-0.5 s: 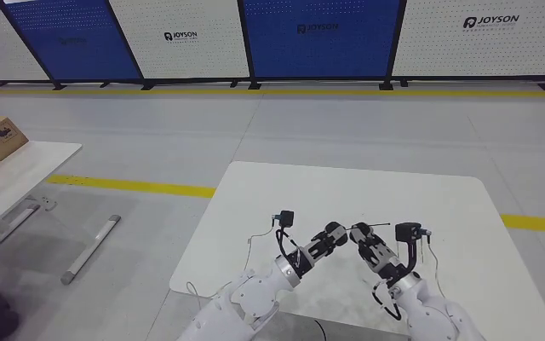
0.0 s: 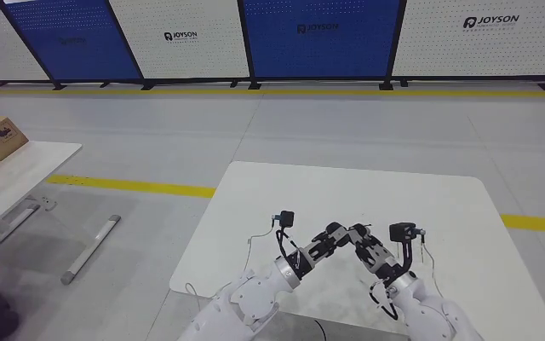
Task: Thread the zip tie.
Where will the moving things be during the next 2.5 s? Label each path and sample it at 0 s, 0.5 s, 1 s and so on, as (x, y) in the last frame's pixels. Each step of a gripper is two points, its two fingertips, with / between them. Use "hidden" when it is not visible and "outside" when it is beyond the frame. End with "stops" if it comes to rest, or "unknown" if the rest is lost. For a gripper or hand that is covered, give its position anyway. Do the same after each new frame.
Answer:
black zip tie: (354, 228) (352, 229) (351, 229) (347, 228) (318, 206) (301, 203)
robot's left gripper: (346, 227)/(346, 227) (347, 227)/(347, 227) (347, 227)/(347, 227) (343, 224)/(344, 224) (313, 204)/(313, 204) (294, 201)/(294, 201)
robot's right gripper: (348, 228)/(348, 228) (347, 230)/(347, 230) (348, 230)/(348, 230) (350, 227)/(350, 227) (409, 216)/(412, 224) (459, 216)/(440, 228)

